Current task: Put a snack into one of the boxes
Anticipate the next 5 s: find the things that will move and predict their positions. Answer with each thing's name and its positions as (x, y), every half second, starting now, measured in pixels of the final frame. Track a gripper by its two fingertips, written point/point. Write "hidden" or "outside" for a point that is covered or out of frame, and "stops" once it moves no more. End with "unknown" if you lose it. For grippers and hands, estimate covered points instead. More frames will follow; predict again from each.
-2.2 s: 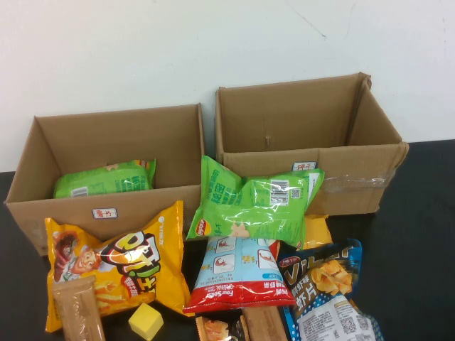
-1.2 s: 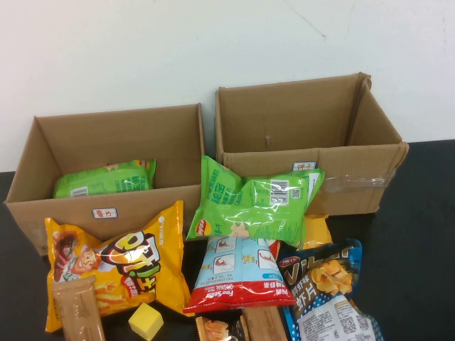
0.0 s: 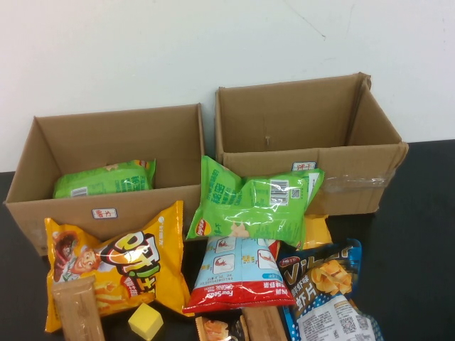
green Lay's chip bag: (254, 204) (254, 204) (254, 204) (254, 204) (254, 204) (254, 204) (257, 201) (227, 148) (144, 106) (117, 130) (141, 179)
robot's right gripper: outside outside outside outside (317, 212)/(331, 163) (232, 203)/(242, 160) (214, 210)/(226, 174) (216, 158)/(217, 156) (119, 70)/(120, 69) (102, 130)/(117, 111) (164, 103)/(177, 90)

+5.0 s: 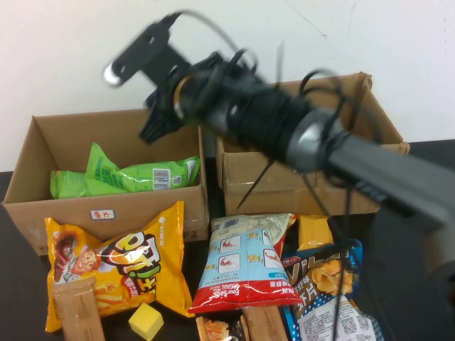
small orange and black snack packet: (223, 332) (223, 332) (223, 332) (223, 332) (223, 332) (223, 332) (223, 332) (223, 332) (241, 267) (264, 168) hidden
robot's right gripper: (164, 103)/(177, 90) (180, 223)/(180, 223) outside outside outside/(238, 339) outside/(229, 320) outside/(233, 319) outside/(219, 323) (222, 312)/(224, 296) (304, 104)/(319, 92) (313, 104)/(334, 91)

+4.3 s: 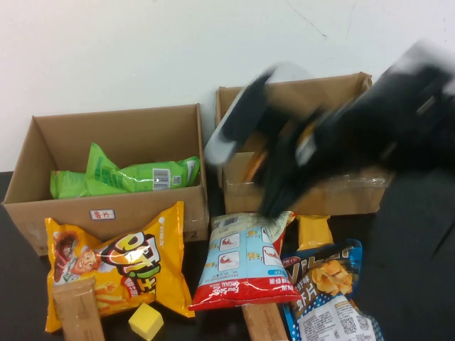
robot's right gripper: (261, 183)/(269, 169) (307, 117)/(332, 102) (355, 29)/(356, 29) outside outside outside outside outside stops

